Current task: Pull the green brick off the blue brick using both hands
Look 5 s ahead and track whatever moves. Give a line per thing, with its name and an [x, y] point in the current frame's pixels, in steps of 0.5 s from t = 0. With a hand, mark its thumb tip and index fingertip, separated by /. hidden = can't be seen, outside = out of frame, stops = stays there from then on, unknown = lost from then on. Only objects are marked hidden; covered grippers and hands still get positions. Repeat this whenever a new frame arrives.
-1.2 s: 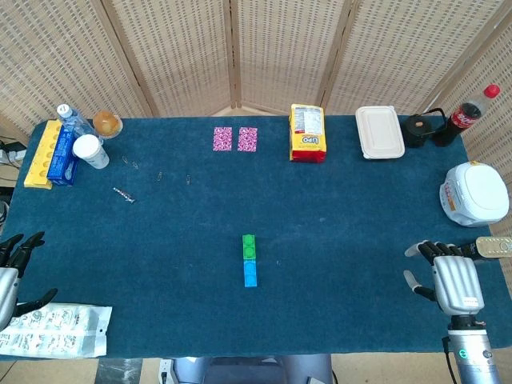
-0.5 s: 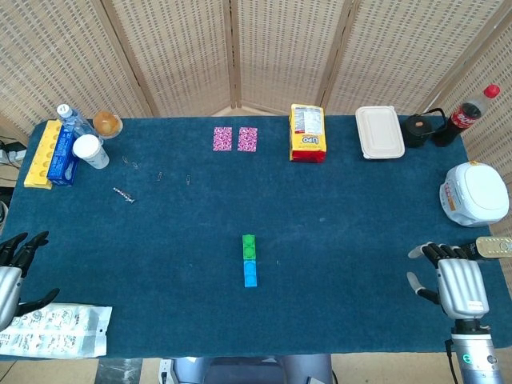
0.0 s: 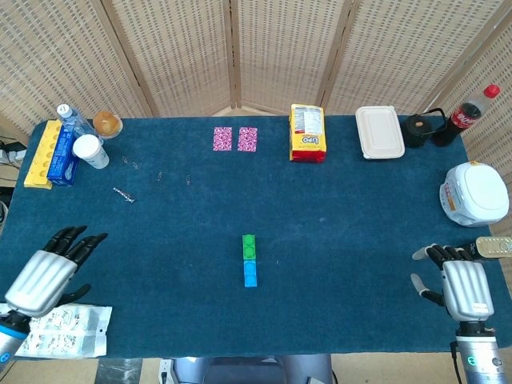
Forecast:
green brick: [249, 246] [249, 246] [249, 246] [249, 246] [255, 248] [254, 243] [253, 233] [266, 233] [284, 237] [297, 242] [307, 245]
long blue brick: [250, 262] [250, 262] [250, 262] [250, 262] [255, 262] [262, 252] [266, 242] [282, 240] [300, 246] [312, 251] [321, 253]
left robot hand: [90, 286]/[106, 234] [148, 262]/[184, 226] [223, 244]/[250, 232] [249, 249]/[274, 235] [256, 251]/[276, 240] [247, 247]/[266, 233] [243, 242]/[254, 223] [260, 243]/[264, 223] [278, 248]/[282, 228] [290, 252]/[298, 232] [300, 255]/[309, 235]
right robot hand: [413, 275]/[413, 257] [411, 278]/[411, 260] [422, 278]/[422, 260] [435, 278]/[437, 258] [440, 278]/[442, 260] [432, 276]/[434, 257] [405, 275]/[406, 252] [381, 277]/[380, 244] [370, 272]/[364, 234] [355, 272]/[345, 233] [344, 270]/[333, 231]

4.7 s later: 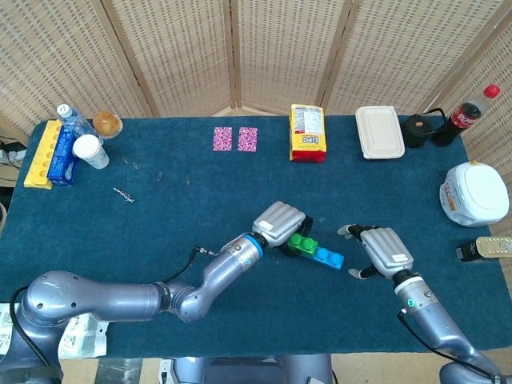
green brick: [302, 245] [310, 246] [308, 244] [311, 241] [307, 238] [284, 231] [251, 231] [240, 239] [231, 250] stops
long blue brick: [316, 254] [324, 253] [321, 249] [322, 248] [326, 247] [337, 245] [346, 252] [349, 256] stops
left robot hand: [295, 254]/[304, 234] [303, 256]/[313, 235] [302, 254]/[309, 234] [304, 252]/[310, 231] [299, 249]/[306, 228] [276, 242]/[282, 222] [244, 242]/[249, 222] [234, 250]/[238, 230] [230, 261]/[258, 216] [205, 251]/[223, 198] [139, 266]/[144, 209]
right robot hand: [350, 271]/[338, 232] [341, 269]/[330, 230] [337, 262]/[337, 242] [335, 261]/[334, 241] [339, 260]/[339, 241] [352, 260]/[351, 240] [366, 262]/[362, 236] [372, 258]/[366, 224] [374, 251]/[369, 215] [385, 246]/[383, 210] [402, 256]/[403, 219]

